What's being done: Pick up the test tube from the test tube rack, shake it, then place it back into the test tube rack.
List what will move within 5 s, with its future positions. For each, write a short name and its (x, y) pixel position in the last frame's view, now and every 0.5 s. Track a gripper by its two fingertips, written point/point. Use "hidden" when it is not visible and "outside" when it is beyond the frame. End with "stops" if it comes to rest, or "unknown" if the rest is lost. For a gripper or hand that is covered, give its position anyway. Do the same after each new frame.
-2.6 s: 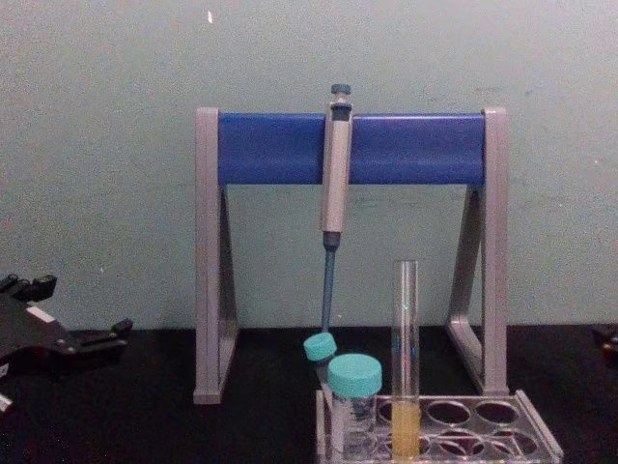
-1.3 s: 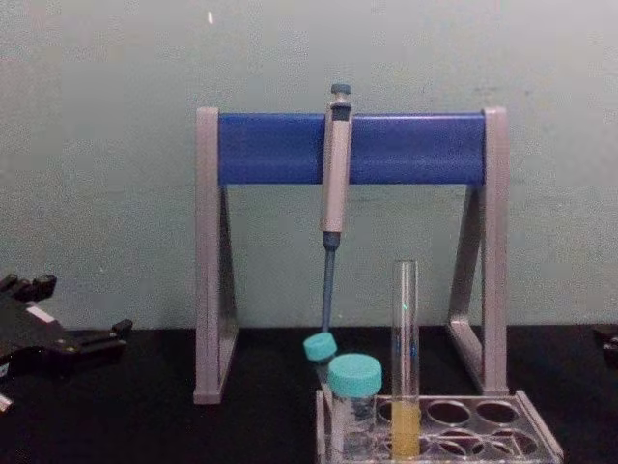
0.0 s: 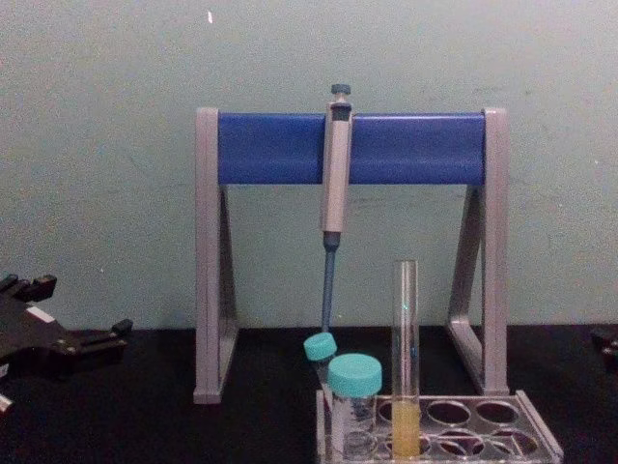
glass test tube with orange liquid: (406, 377) (406, 377) (406, 377) (406, 377) (406, 377) (406, 377) (406, 377) (406, 377) (409, 373) (406, 360) (406, 334)
robot's right gripper: (600, 336)/outside (565, 335)/outside (466, 335)/(522, 316) (402, 328)/(454, 316) (380, 334)/(432, 323) (374, 343)/(427, 330) (378, 340)/(425, 329) (393, 336)/(414, 331) (400, 335)/(412, 332) (397, 319)/(410, 315) (390, 295)/(402, 288)

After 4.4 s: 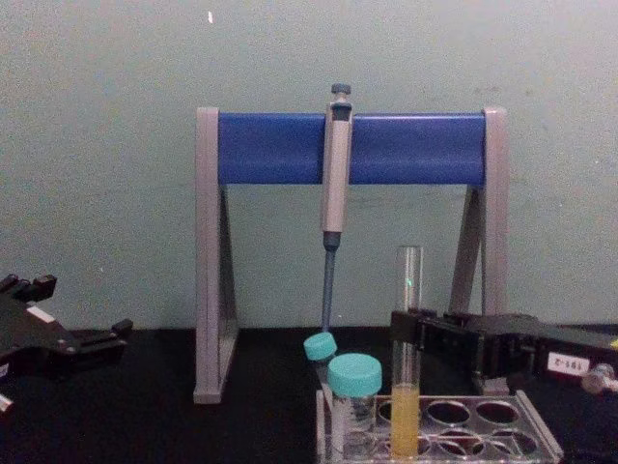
glass test tube with orange liquid: (407, 363) (403, 344) (419, 292) (436, 240) (453, 188) (461, 210) (421, 205) (440, 197) (490, 223) (425, 208) (428, 192)
robot's right gripper: (398, 322)/(410, 319) (389, 305)/(402, 297) (408, 183)/(421, 178) (417, 131)/(430, 127) (444, 140)/(458, 136) (462, 167)/(475, 163) (401, 149)/(414, 146) (423, 149)/(436, 145) (497, 171)/(510, 166) (404, 157)/(417, 153) (419, 140)/(432, 136)

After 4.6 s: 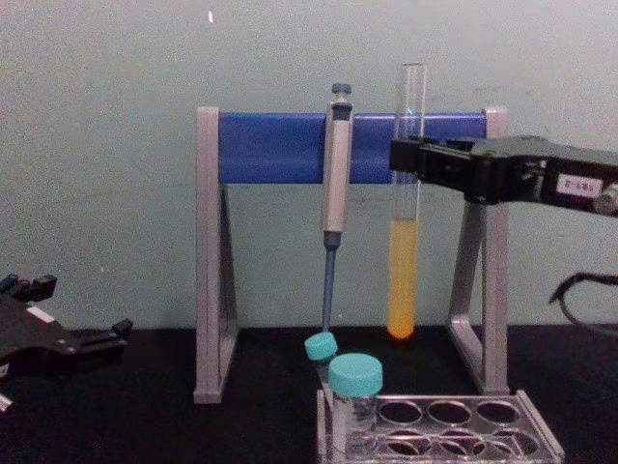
glass test tube with orange liquid: (407, 202) (433, 189) (466, 196) (467, 201) (438, 186) (443, 184) (442, 180) (438, 193) (428, 237) (424, 283) (419, 300)
robot's right gripper: (396, 150)/(409, 146) (420, 139)/(434, 135) (471, 139)/(485, 135) (409, 156)/(423, 151) (417, 135)/(430, 131) (435, 135)/(449, 131) (434, 132)/(447, 128) (431, 127)/(445, 123) (419, 186)/(431, 180) (417, 232)/(430, 224) (414, 250)/(426, 241)

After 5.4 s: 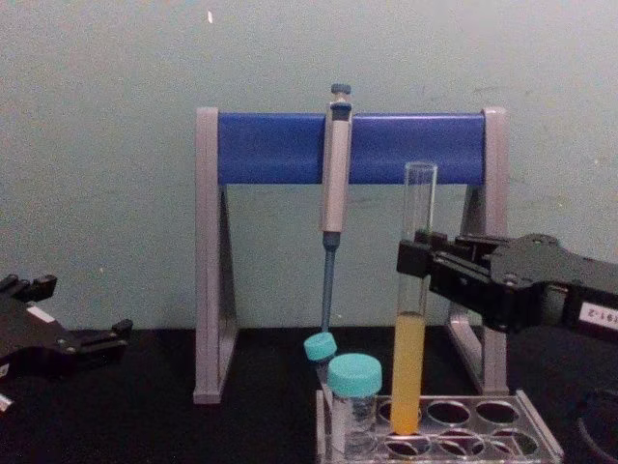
glass test tube with orange liquid: (412, 300) (408, 321) (407, 347) (408, 364) (410, 379) (410, 381) (399, 378) stops
robot's right gripper: (405, 251)/(416, 242) (400, 272)/(412, 263) (399, 300)/(411, 291) (399, 324)/(412, 315) (401, 341)/(413, 332) (402, 345)/(414, 337) (393, 350)/(417, 334) (380, 359)/(428, 326) (378, 347)/(430, 312) (441, 181)/(502, 156) (542, 319)/outside

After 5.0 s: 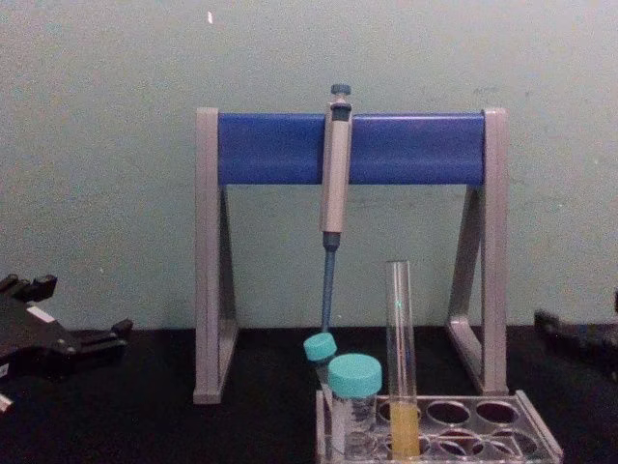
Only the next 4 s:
robot's right gripper: (542, 319)/outside (552, 404)/outside stops

